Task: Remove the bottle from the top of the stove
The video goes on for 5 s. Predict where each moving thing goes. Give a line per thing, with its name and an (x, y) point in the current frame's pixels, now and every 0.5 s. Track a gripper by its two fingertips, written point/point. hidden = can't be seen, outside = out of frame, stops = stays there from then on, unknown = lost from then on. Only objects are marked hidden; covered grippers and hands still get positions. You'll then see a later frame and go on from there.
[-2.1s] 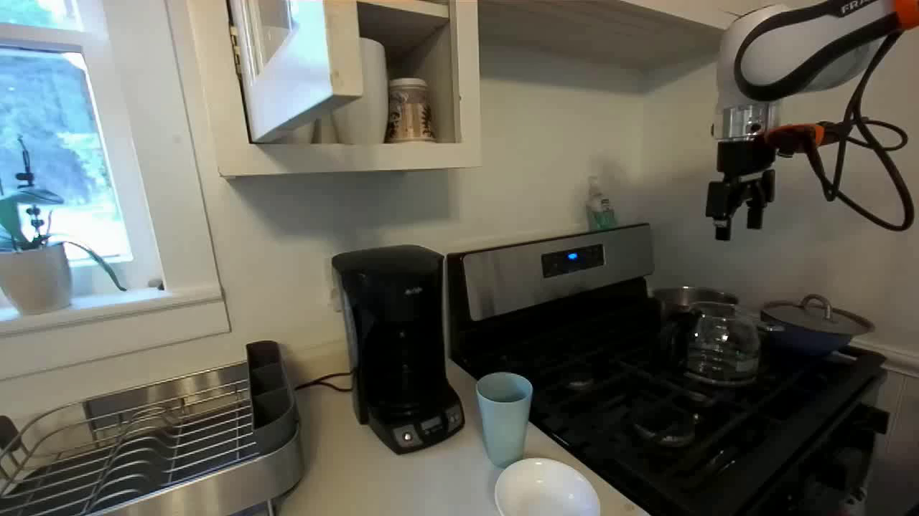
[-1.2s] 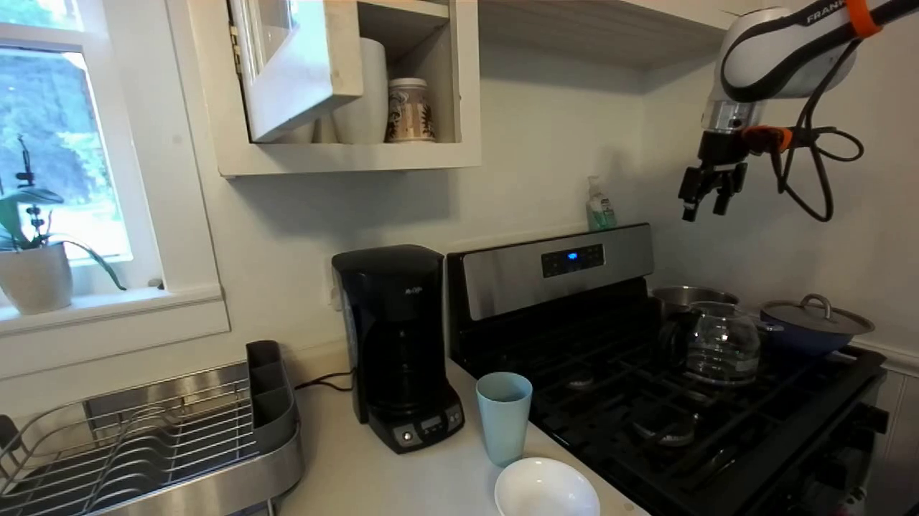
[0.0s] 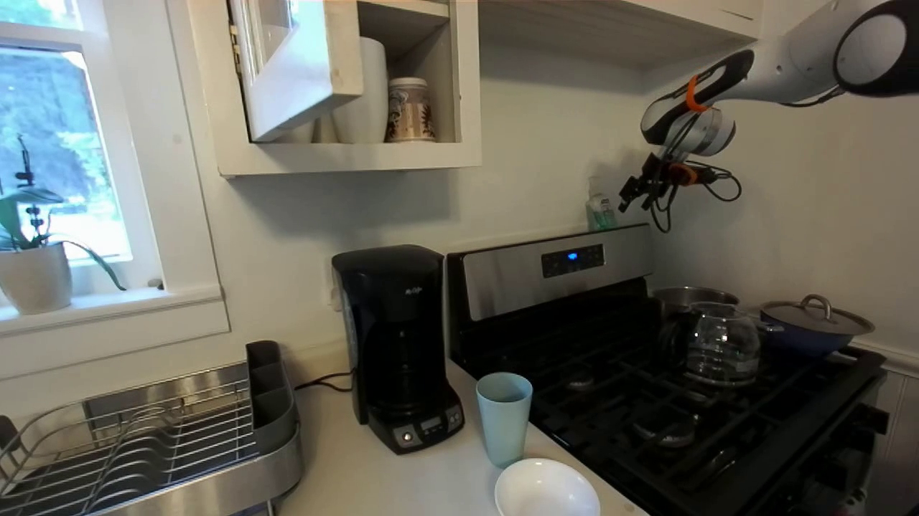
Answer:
gripper: (645, 209)/(623, 211) (644, 212)/(622, 215) (641, 213)/(620, 216) (634, 213)/(613, 215) (628, 212)/(608, 216) (625, 213)/(606, 217) (621, 217)/(602, 221) (616, 217)/(598, 221) (616, 218)/(598, 222) (613, 218)/(595, 222) (609, 220)/(594, 223)

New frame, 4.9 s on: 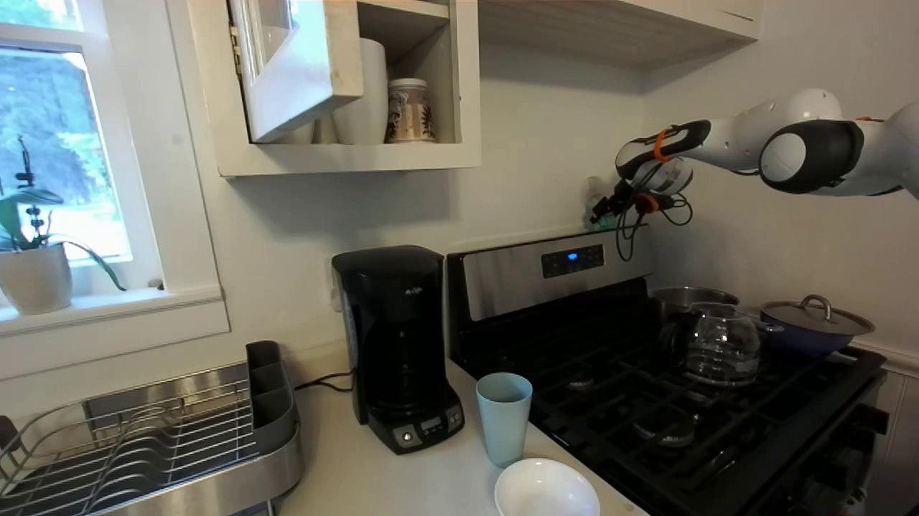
clear pump bottle: (600, 209) (599, 209) (607, 203) (622, 186) (631, 189) (639, 191) (651, 208) (647, 231) (634, 239) (622, 242) (599, 248)
gripper: (611, 219)/(594, 222) (609, 220)/(594, 223) (615, 213)/(600, 216) (632, 199)/(617, 201) (639, 198)/(628, 199) (639, 206)/(632, 206) (648, 227)/(651, 230) (643, 259)/(657, 268) (620, 261)/(637, 273) (620, 260)/(637, 273) (597, 266)/(615, 279)

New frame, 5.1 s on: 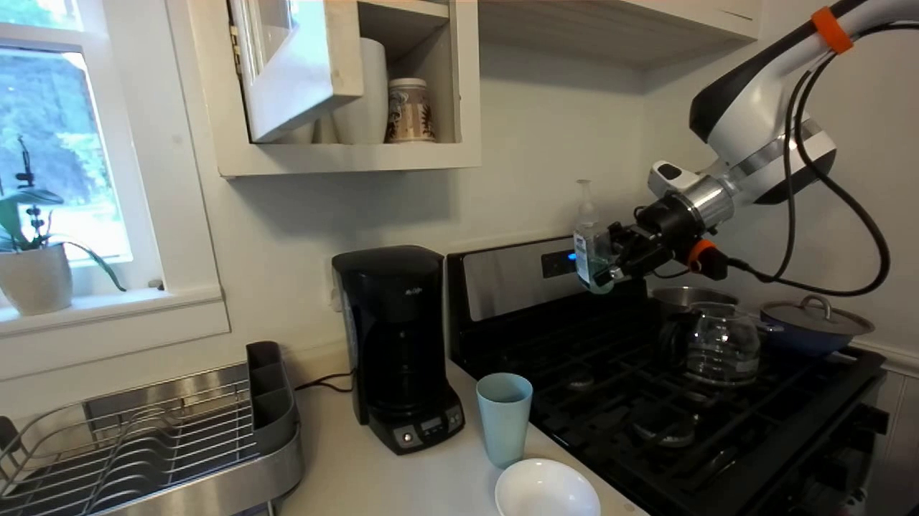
clear pump bottle: (593, 249) (556, 273) (533, 305) (521, 314) (509, 324) (500, 333) (496, 341) (485, 350) (477, 357) (468, 371) (461, 384)
gripper: (580, 268)/(598, 283) (544, 289)/(558, 306) (521, 320)/(535, 337) (504, 339)/(516, 354) (493, 347)/(503, 362) (493, 347)/(504, 362) (490, 361)/(500, 376) (478, 368)/(488, 383) (472, 376)/(482, 393) stops

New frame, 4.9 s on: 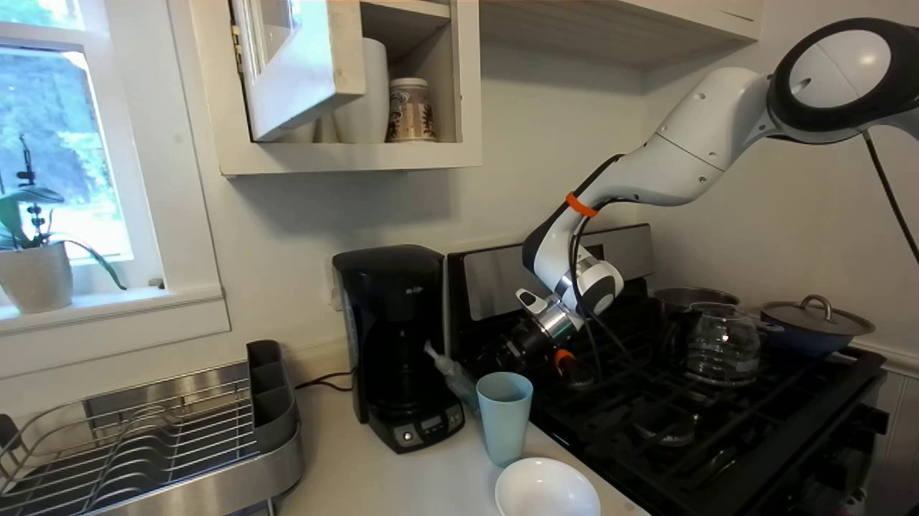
clear pump bottle: (459, 383) (472, 392) stops
gripper: (473, 376)/(485, 398) (473, 375)/(484, 397) (474, 374)/(485, 396) (492, 341)/(501, 357) (508, 326)/(519, 341) (510, 326)/(528, 347) (519, 318)/(544, 341) (520, 315)/(545, 337) (506, 314)/(534, 337) (493, 329)/(524, 352) (486, 349)/(516, 373)

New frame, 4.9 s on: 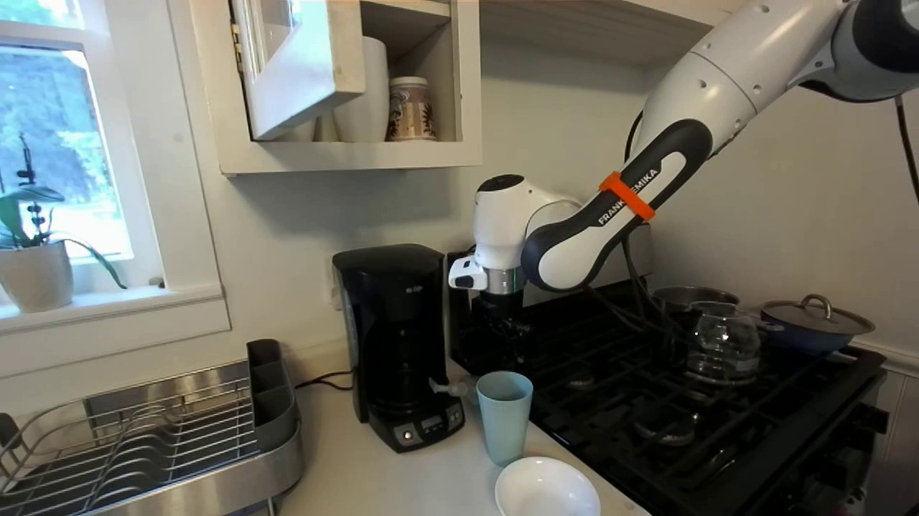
clear pump bottle: (472, 393) (476, 405) (479, 416) (481, 426) (480, 426) (480, 426) (479, 424) (477, 411) (474, 398) (477, 374) (479, 359)
gripper: (487, 344)/(517, 367) (484, 360)/(513, 383) (479, 372)/(507, 395) (477, 379)/(504, 403) (473, 382)/(503, 406) (474, 390)/(507, 411) (478, 397)/(504, 413) (476, 392)/(498, 406) (471, 385)/(492, 400) (474, 370)/(493, 384) (473, 359)/(492, 372)

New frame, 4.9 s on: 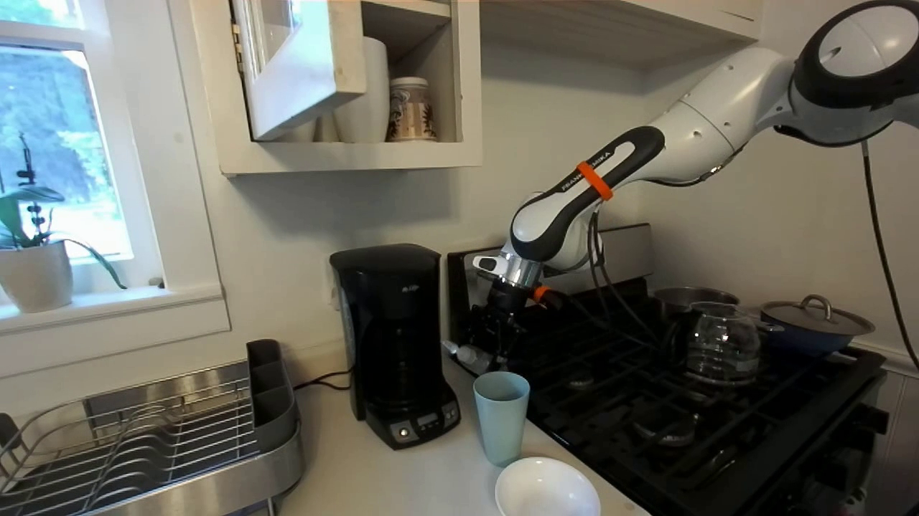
clear pump bottle: (478, 360) (483, 357) (484, 367) (475, 368) (471, 367) (471, 367) (472, 369) (474, 371) (475, 372) (477, 374) (461, 424)
gripper: (474, 359)/(493, 373) (478, 360)/(496, 372) (482, 374)/(500, 385) (473, 378)/(489, 390) (467, 373)/(482, 386) (466, 374)/(480, 387) (467, 376)/(482, 389) (474, 373)/(491, 385) (475, 376)/(493, 389) stops

